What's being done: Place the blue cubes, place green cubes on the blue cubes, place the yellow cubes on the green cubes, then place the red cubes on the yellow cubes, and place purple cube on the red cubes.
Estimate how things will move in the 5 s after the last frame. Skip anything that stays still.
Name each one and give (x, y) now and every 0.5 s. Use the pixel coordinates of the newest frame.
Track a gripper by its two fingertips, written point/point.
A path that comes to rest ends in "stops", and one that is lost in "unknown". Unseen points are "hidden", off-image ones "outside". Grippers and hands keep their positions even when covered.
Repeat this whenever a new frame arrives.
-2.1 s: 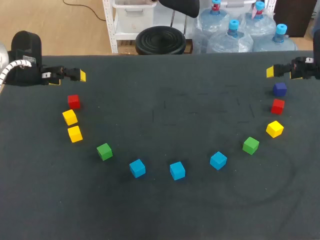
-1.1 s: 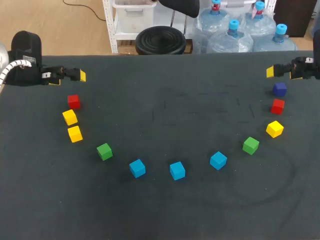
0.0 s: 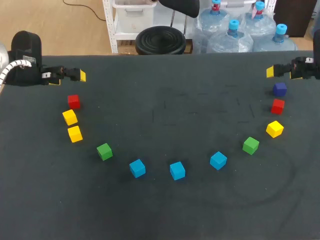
robot's right gripper: (269, 75)/(291, 77) (269, 75)/(291, 77) (269, 75)/(291, 77) (269, 75)/(291, 77) (269, 75)/(291, 77) (269, 75)/(291, 77) (269, 75)/(291, 77) (258, 79)/(279, 75) (236, 101)/(250, 86) (227, 123)/(232, 103) (224, 138)/(229, 119)

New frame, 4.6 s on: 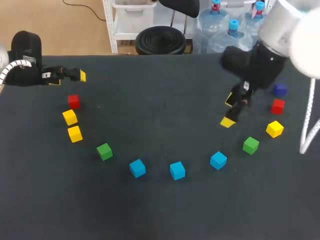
robot's right gripper: (225, 125)/(230, 105) (222, 139)/(228, 121) (220, 146)/(233, 131) (215, 157)/(232, 139) (214, 162)/(231, 146) (212, 163)/(229, 147) (211, 164)/(228, 147) (207, 170)/(226, 149) (212, 171)/(232, 151) (212, 169)/(228, 152) (217, 165)/(224, 158)

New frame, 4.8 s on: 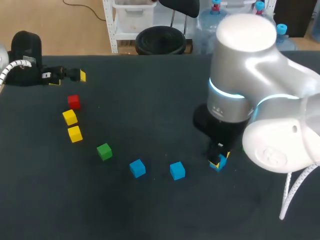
light blue cube: (218, 163) (214, 159) (222, 144) (218, 127) (217, 127) (217, 127) (216, 127) (210, 117) (197, 114) (189, 112) (187, 115)
robot's right gripper: (217, 165)/(224, 157) (213, 162)/(218, 154) (224, 147)/(227, 138) (218, 130)/(222, 122) (218, 129)/(222, 121) (218, 129)/(222, 121) (218, 130)/(220, 121) (212, 120)/(212, 112) (199, 114)/(198, 106) (190, 113)/(189, 106) (186, 119)/(185, 113)

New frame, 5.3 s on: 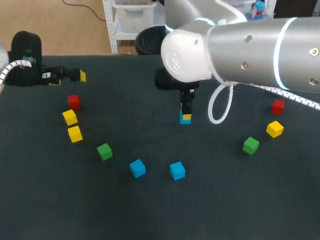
light blue cube: (186, 116) (187, 119) (189, 121) stops
robot's right gripper: (187, 118)/(186, 112) (189, 122)/(188, 115) (190, 123)/(189, 116) (189, 124)/(188, 117) (189, 124)/(188, 118) (189, 125)/(188, 118) (189, 130)/(188, 116) (190, 133)/(187, 114) (189, 133)/(187, 113) (186, 120)/(184, 99) (185, 128)/(175, 106)

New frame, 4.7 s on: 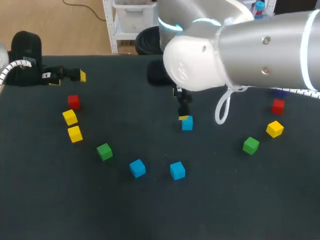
light blue cube: (178, 170) (178, 170) (178, 170) (178, 170) (178, 170) (178, 170) (178, 170) (178, 170) (176, 169) (170, 159) (163, 143)
robot's right gripper: (183, 118)/(178, 96) (185, 134)/(175, 112) (185, 149)/(174, 126) (185, 157)/(174, 134) (184, 157)/(173, 134) (182, 169)/(170, 145) (183, 183)/(170, 156) (184, 180)/(173, 158) (178, 172)/(174, 164) (171, 163)/(168, 154) (165, 147)/(163, 138)

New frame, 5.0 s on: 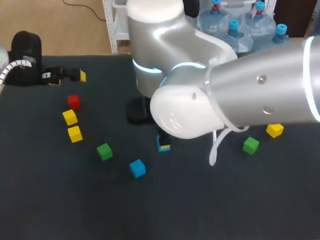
light blue cube: (163, 143) (170, 133) (168, 128) (170, 125) (172, 124) stops
robot's right gripper: (165, 147)/(163, 138) (170, 136)/(170, 128) (169, 132)/(169, 124) (171, 127)/(171, 120) (173, 127)/(173, 120) (174, 126)/(174, 120) (175, 126)/(175, 119) (175, 126)/(175, 119) (175, 125)/(175, 119) (175, 127)/(175, 119) (172, 131)/(173, 111)

